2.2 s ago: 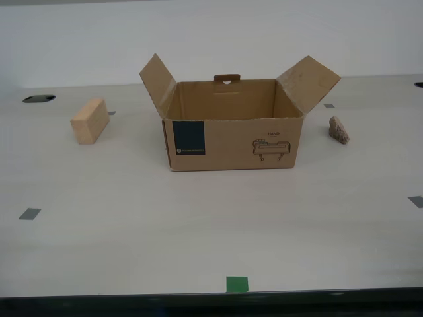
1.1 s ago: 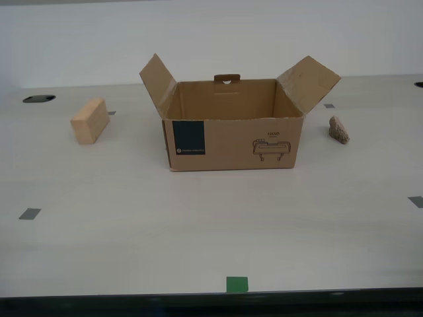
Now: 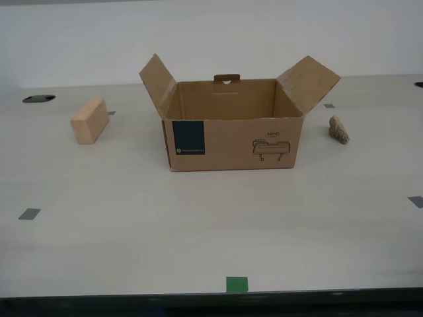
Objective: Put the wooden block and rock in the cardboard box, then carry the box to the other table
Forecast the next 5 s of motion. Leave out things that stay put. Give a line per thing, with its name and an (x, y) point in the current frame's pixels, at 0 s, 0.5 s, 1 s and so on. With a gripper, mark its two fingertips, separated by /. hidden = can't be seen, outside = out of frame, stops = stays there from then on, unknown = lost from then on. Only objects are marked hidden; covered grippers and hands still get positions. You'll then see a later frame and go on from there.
left gripper: outside outside (20, 17)/(63, 13) (41, 42)/(80, 38) (52, 62)/(88, 58) (53, 60)/(89, 57) (54, 60)/(90, 57) (54, 60)/(90, 57) (50, 59)/(87, 57) (55, 70)/(90, 69) (71, 106)/(104, 104)
right gripper: outside outside outside outside outside (371, 30)/(418, 31) (363, 49)/(407, 50) (348, 77)/(387, 80) (339, 104)/(374, 105) (336, 112)/(370, 114) (336, 117)/(370, 118)

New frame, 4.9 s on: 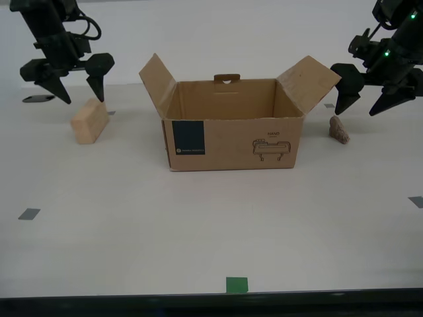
left gripper: (69, 103)/(102, 102) (76, 113)/(108, 112) (78, 115)/(110, 114) (76, 122)/(111, 122) (75, 127)/(111, 127) (76, 126)/(114, 125) (77, 126)/(114, 125) (77, 126)/(114, 125) (79, 126)/(112, 125) (82, 126)/(109, 126) (85, 125)/(106, 126)
right gripper: (336, 114)/(371, 115) (333, 126)/(367, 127) (328, 127)/(360, 127) (326, 127)/(357, 126) (326, 130)/(357, 129) (325, 130)/(356, 129) (328, 130)/(354, 129) (328, 130)/(353, 127) (330, 128)/(351, 126) (332, 127)/(349, 124) (335, 125)/(348, 122)

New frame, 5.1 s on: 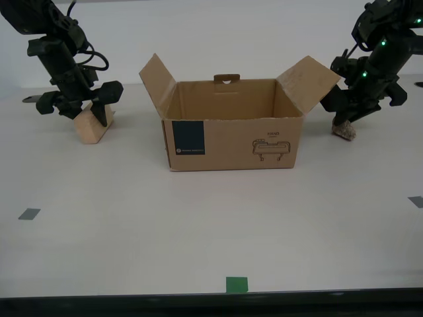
wooden block: (93, 121) (93, 121) (93, 121) (93, 121) (93, 121) (93, 121) (93, 122) (92, 123) (92, 123) (92, 122) (90, 104)
small brown rock: (343, 129) (343, 129) (343, 130) (344, 130) (344, 130) (344, 130) (344, 130) (344, 130) (345, 130) (349, 127) (358, 89)
left gripper: (85, 125)/(106, 126) (85, 125)/(106, 126) (85, 125)/(106, 126) (85, 125)/(106, 126) (85, 126)/(106, 126) (85, 126)/(105, 127) (85, 127)/(105, 127) (84, 127)/(105, 128) (84, 127)/(104, 128) (83, 127)/(104, 128) (81, 109)/(103, 110)
right gripper: (335, 125)/(348, 122) (334, 128)/(348, 124) (333, 130)/(349, 127) (332, 133)/(349, 129) (331, 131)/(349, 127) (330, 129)/(349, 126) (330, 128)/(349, 125) (331, 132)/(350, 128) (333, 135)/(349, 130) (338, 131)/(350, 127) (346, 92)/(358, 89)

